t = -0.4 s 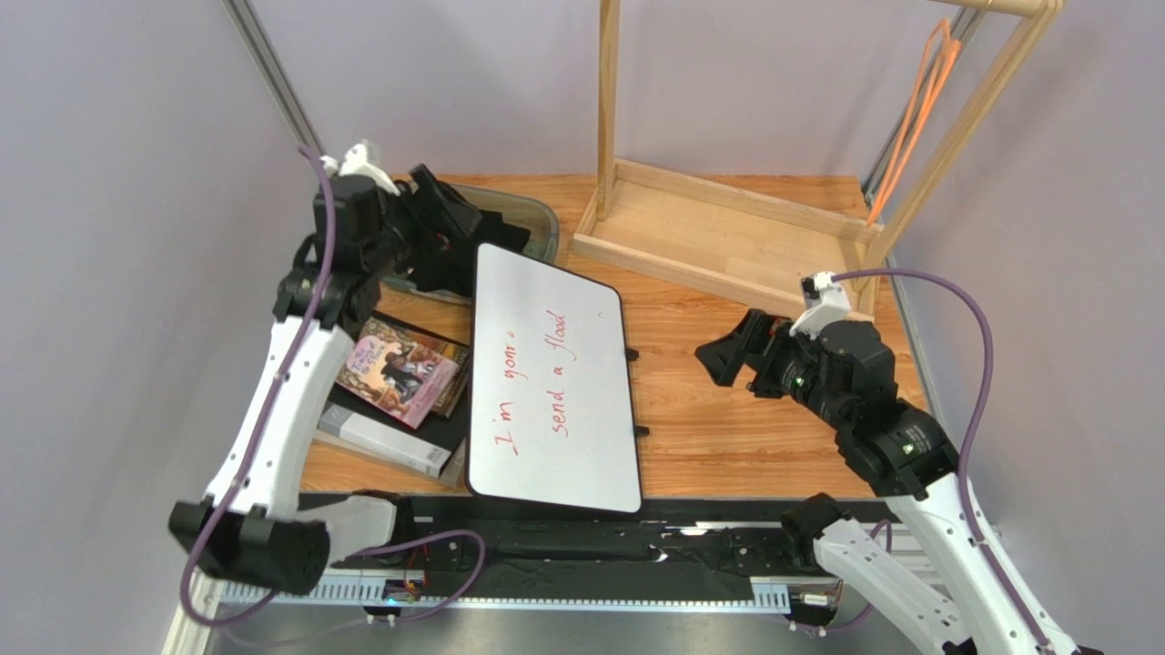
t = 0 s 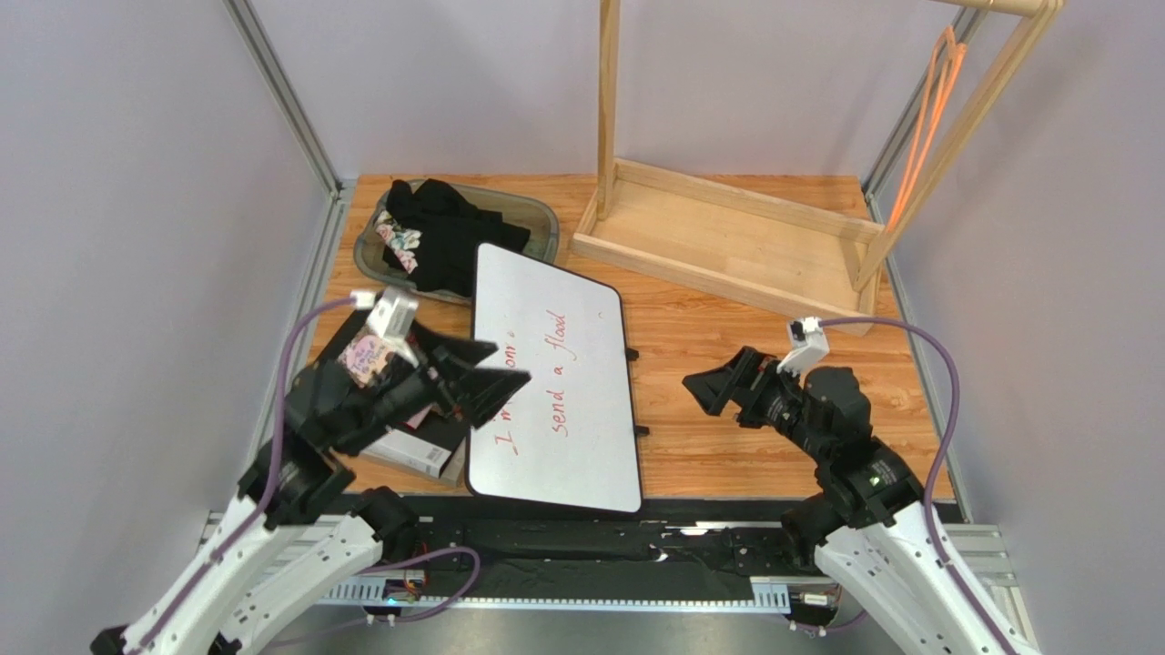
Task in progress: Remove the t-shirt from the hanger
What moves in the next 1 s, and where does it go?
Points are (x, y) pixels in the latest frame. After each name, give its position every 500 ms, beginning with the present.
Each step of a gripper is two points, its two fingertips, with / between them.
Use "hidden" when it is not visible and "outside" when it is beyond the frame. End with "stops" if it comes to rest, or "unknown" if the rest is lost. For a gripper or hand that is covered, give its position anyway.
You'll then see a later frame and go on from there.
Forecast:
robot's left gripper: (497, 344)/(528, 368) (497, 395)/(520, 426) (517, 399)/(514, 451)

